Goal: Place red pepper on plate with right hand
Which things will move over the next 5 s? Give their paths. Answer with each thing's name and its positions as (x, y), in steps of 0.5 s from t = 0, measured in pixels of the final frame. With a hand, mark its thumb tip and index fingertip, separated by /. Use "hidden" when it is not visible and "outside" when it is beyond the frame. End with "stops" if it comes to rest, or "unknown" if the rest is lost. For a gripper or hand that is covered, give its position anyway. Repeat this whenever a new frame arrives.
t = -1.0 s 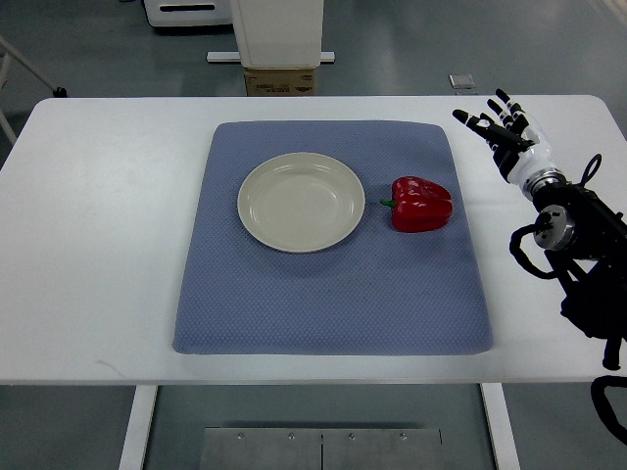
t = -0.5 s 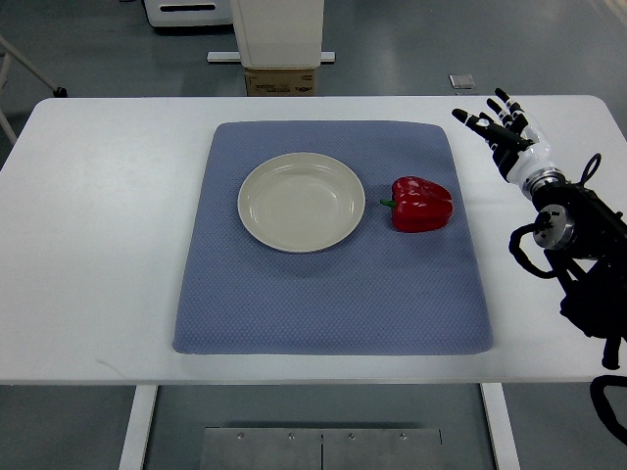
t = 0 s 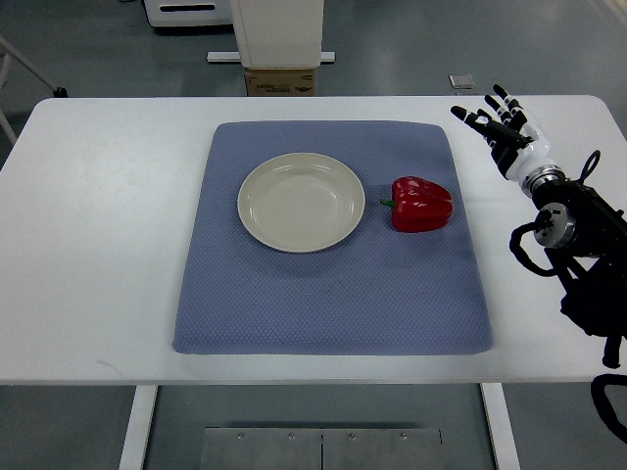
red bell pepper: (420, 204) (420, 204) (420, 204) (420, 204) (420, 204) (420, 204) (420, 204) (420, 204) (420, 204) (418, 195) (391, 187)
right robot hand: (453, 110)/(495, 86) (449, 113)/(491, 90) (453, 108)/(496, 85) (451, 111)/(493, 88) (443, 96)/(482, 70) (410, 124)/(438, 64) (401, 182)/(399, 100) (400, 214)/(384, 133) (411, 230)/(390, 166) (413, 218)/(399, 164) (388, 209)/(376, 158)

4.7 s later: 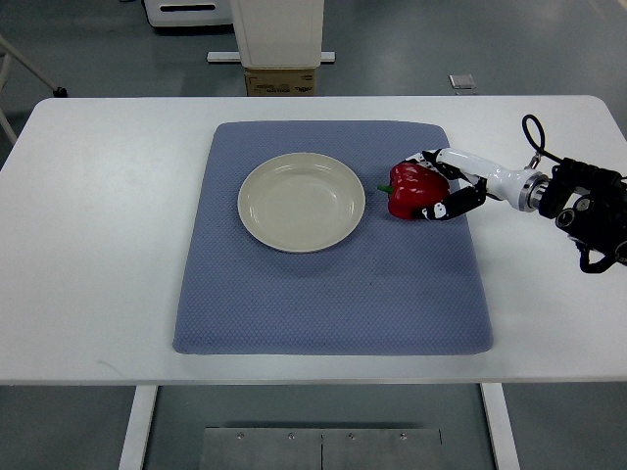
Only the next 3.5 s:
red bell pepper: (417, 191) (373, 184) (327, 184) (288, 205) (288, 210) (283, 211) (288, 211) (294, 211)
right robot hand: (414, 213)/(403, 163) (370, 206)/(358, 155) (324, 206)/(313, 155) (285, 228)/(273, 175) (289, 233)/(276, 175) (301, 226)/(288, 147) (344, 168)/(354, 95) (391, 126)/(424, 75)

